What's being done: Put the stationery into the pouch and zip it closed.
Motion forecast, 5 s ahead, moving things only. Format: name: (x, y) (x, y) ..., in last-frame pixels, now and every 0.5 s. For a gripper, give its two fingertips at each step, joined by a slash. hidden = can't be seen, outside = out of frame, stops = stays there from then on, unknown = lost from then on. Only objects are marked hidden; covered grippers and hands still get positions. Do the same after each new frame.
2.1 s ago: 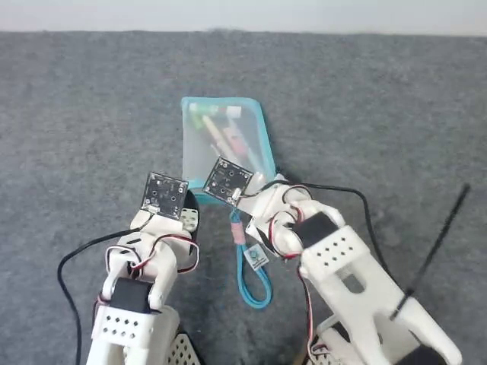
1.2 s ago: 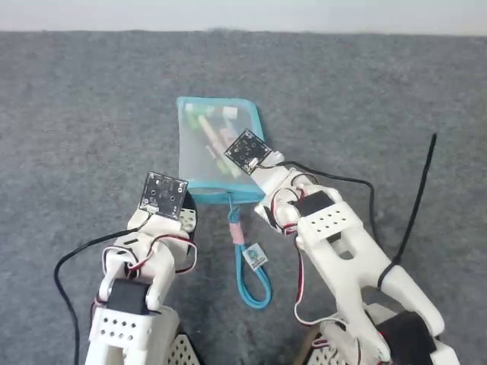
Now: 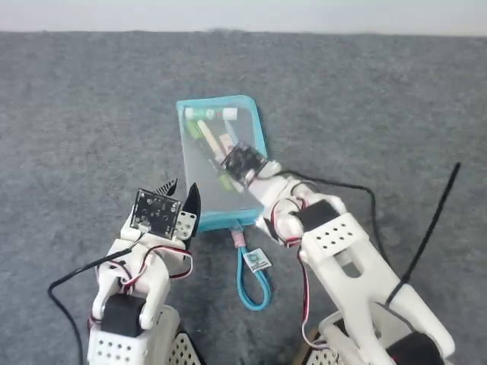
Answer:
blue mesh zipper pouch: (225, 161) (225, 161) (223, 157) (220, 151) (219, 147) stops
green and white glue stick: (211, 114) (211, 114) (211, 110) (210, 104) (209, 99) stops
green pen: (209, 155) (209, 155) (207, 151) (204, 144) (202, 139) stops
pastel yellow-pink pen: (220, 156) (220, 156) (218, 152) (216, 146) (214, 141) stops
pink eraser: (231, 151) (231, 151) (229, 147) (226, 141) (224, 136) stops
light blue pen: (243, 156) (243, 156) (242, 153) (239, 147) (237, 143) stops
left gripper: (177, 179)/(195, 182) (177, 179)/(195, 182) (177, 179)/(195, 183) (177, 179)/(195, 184) (178, 180)/(195, 184) (183, 183)/(200, 188) (194, 189)/(214, 194) (201, 194)/(225, 203) (205, 204)/(226, 213) (205, 221)/(226, 228) (210, 231)/(225, 236)

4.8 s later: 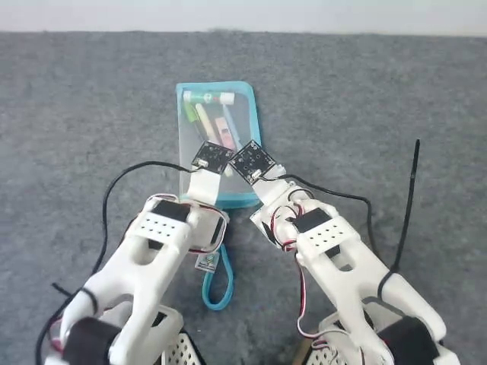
blue mesh zipper pouch: (219, 145) (219, 145) (215, 143) (207, 141) (204, 140) (203, 141) (201, 141) (197, 140) (193, 139) (188, 138) (197, 143)
green pen: (202, 138) (202, 138) (200, 136) (196, 134) (195, 133) (194, 134) (193, 135) (190, 132) (187, 131) (185, 130) (190, 135)
pastel yellow-pink pen: (214, 140) (214, 140) (211, 138) (208, 136) (206, 136) (205, 136) (203, 137) (200, 135) (197, 134) (193, 133) (199, 138)
pink eraser: (224, 134) (224, 134) (222, 133) (219, 132) (218, 132) (217, 132) (216, 132) (212, 130) (209, 129) (205, 129) (211, 132)
light blue pen: (237, 141) (237, 141) (234, 142) (231, 143) (229, 144) (228, 145) (226, 147) (223, 144) (218, 144) (213, 144) (221, 147)
left gripper: (205, 230)/(226, 236) (216, 234)/(223, 236) (203, 221)/(210, 223) (192, 196)/(200, 196) (187, 192)/(196, 192) (185, 195)/(193, 195) (182, 197)/(190, 198) (183, 197)/(191, 198) (175, 191)/(182, 192) (164, 184)/(171, 184) (180, 190)/(188, 192)
right gripper: (249, 198)/(256, 193) (249, 198)/(256, 193) (248, 191)/(255, 186) (246, 195)/(255, 188) (241, 195)/(250, 184) (234, 193)/(244, 177) (227, 191)/(238, 170) (224, 176)/(233, 158) (237, 174)/(245, 162) (254, 177)/(261, 171) (247, 185)/(272, 164)

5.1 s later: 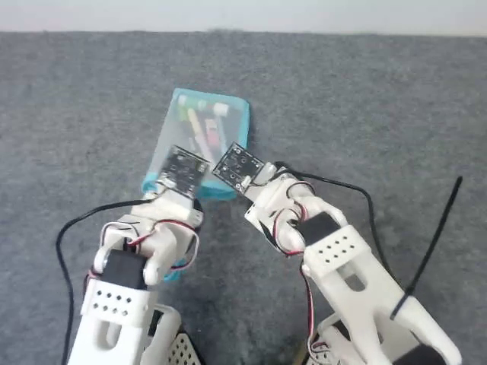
blue mesh zipper pouch: (199, 144) (202, 148) (200, 149) (198, 150) (191, 150) (184, 151) (185, 154) (185, 154) (187, 155) (188, 160) (192, 172)
green and white glue stick: (203, 105) (202, 110) (202, 112) (201, 112) (200, 112) (198, 114) (198, 117) (198, 117) (197, 120) (195, 127) (193, 141)
green pen: (191, 137) (193, 141) (191, 142) (190, 142) (185, 141) (180, 142) (181, 144) (181, 144) (182, 146) (181, 151) (183, 163)
pastel yellow-pink pen: (201, 139) (202, 143) (201, 144) (199, 144) (194, 143) (189, 144) (190, 147) (190, 147) (191, 150) (191, 155) (193, 166)
pink eraser: (213, 133) (215, 136) (213, 137) (212, 138) (207, 138) (202, 140) (203, 143) (203, 143) (204, 144) (204, 149) (207, 159)
light blue pen: (224, 148) (228, 150) (226, 151) (224, 152) (218, 152) (212, 155) (213, 158) (213, 158) (214, 160) (217, 163) (221, 172)
left gripper: (185, 192)/(193, 194) (194, 195)/(201, 197) (192, 196)/(199, 198) (186, 195)/(193, 197) (173, 190)/(180, 192) (165, 187)/(173, 189) (171, 190)/(178, 192) (172, 190)/(179, 192) (172, 190)/(179, 192) (181, 193)/(188, 195) (190, 200)/(197, 203)
right gripper: (245, 187)/(274, 162) (239, 192)/(277, 149) (230, 195)/(258, 149) (222, 195)/(243, 148) (217, 191)/(240, 146) (216, 191)/(242, 147) (217, 192)/(239, 150) (218, 195)/(239, 151) (224, 199)/(249, 156) (226, 207)/(251, 159) (226, 229)/(247, 180)

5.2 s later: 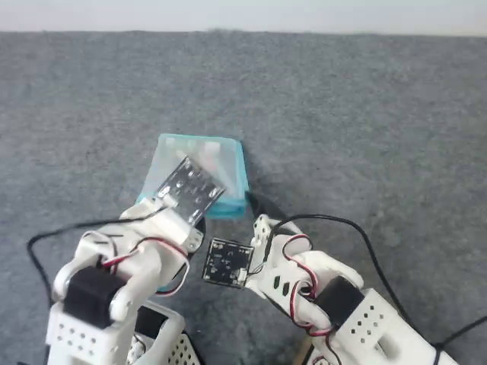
blue mesh zipper pouch: (195, 176) (192, 176) (190, 175) (189, 173) (206, 163) (244, 147) (259, 151) (259, 151) (266, 155) (271, 159) (264, 163)
green and white glue stick: (193, 145) (193, 144) (193, 142) (194, 141) (216, 133) (257, 118) (264, 117) stops
green pen: (185, 167) (183, 166) (181, 165) (181, 164) (201, 154) (241, 137) (253, 140) (253, 139) (258, 144) (262, 149) (255, 153)
pastel yellow-pink pen: (195, 170) (193, 169) (191, 168) (191, 167) (211, 157) (250, 141) (262, 144) (262, 144) (268, 148) (272, 152) (266, 156)
pink eraser: (208, 163) (207, 162) (206, 161) (205, 160) (224, 151) (262, 135) (272, 135) (272, 133) (275, 135) stops
light blue pen: (224, 175) (222, 175) (219, 174) (218, 174) (235, 165) (269, 150) (282, 153) (282, 155) (289, 159) (294, 163) (286, 168)
left gripper: (193, 203)/(200, 205) (189, 201)/(196, 204) (185, 200)/(192, 202) (182, 197)/(189, 200) (172, 190)/(179, 192) (157, 179)/(164, 181) (174, 176)/(196, 179) (159, 169)/(192, 171) (173, 176)/(207, 187) (185, 187)/(218, 203) (164, 199)/(206, 208)
right gripper: (227, 240)/(246, 192) (222, 226)/(237, 190) (217, 212)/(228, 188) (216, 199)/(224, 186) (233, 185)/(240, 178) (266, 172)/(273, 167) (288, 184)/(294, 179) (291, 197)/(303, 187) (292, 206)/(315, 192) (296, 214)/(328, 197) (312, 220)/(343, 205)

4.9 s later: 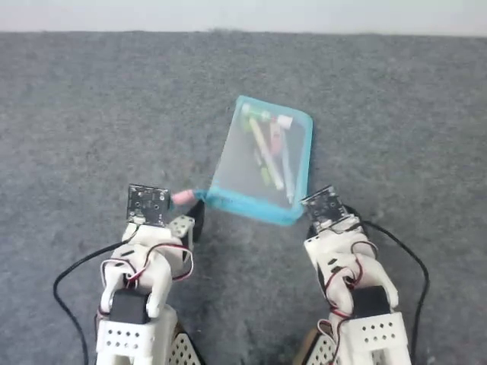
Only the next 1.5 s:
blue mesh zipper pouch: (264, 160) (263, 172) stops
green pen: (256, 151) (254, 160) stops
pastel yellow-pink pen: (266, 154) (265, 163) stops
left gripper: (161, 194)/(202, 198) (177, 221)/(222, 246) (164, 213)/(181, 214) (167, 225)/(174, 227)
right gripper: (311, 220)/(342, 205) (315, 221)/(347, 205) (318, 231)/(332, 223) (345, 233)/(353, 230)

